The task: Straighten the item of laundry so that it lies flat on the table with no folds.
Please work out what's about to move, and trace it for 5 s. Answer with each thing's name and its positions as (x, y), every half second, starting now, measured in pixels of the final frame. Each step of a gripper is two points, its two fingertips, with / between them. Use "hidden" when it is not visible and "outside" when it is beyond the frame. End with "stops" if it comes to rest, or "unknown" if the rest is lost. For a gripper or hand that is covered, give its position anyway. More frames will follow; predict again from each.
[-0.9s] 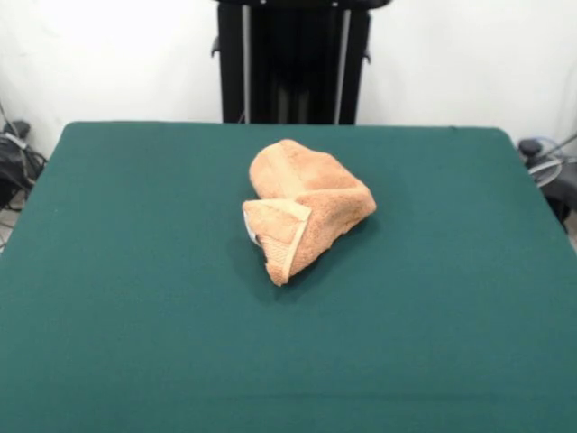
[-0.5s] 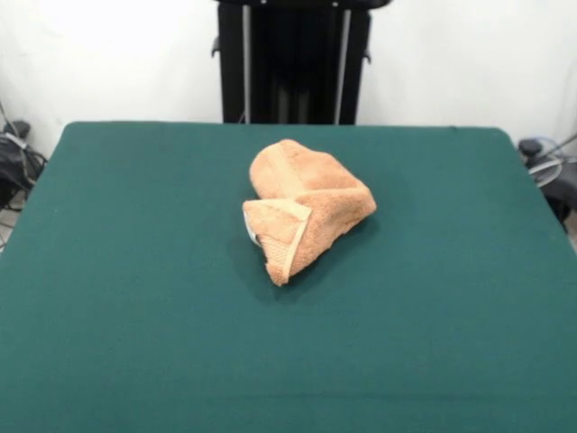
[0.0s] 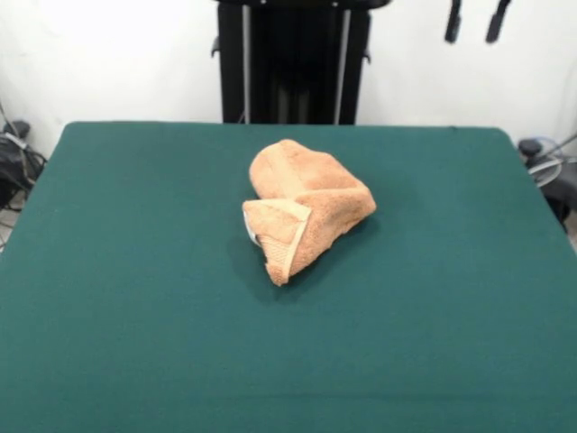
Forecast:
gripper: (490, 38)/(460, 39) (474, 79)/(446, 80) (459, 89)/(432, 90) (436, 96)/(407, 95) (419, 104)/(389, 102) (382, 129)/(353, 126) (366, 150)/(337, 147) (364, 164)/(335, 160) (358, 169)/(329, 165) (358, 172)/(329, 167) (354, 175)/(326, 166)

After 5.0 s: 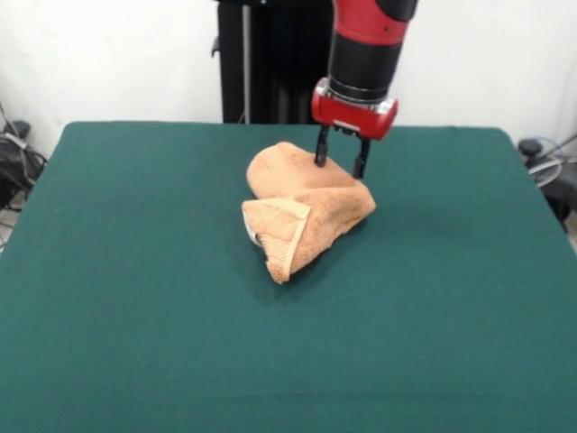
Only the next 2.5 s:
gripper: (354, 175)/(326, 166) (347, 175)/(322, 164) (336, 185)/(313, 173) (343, 187)/(319, 175) (366, 181)/(340, 171) (361, 177)/(335, 166)

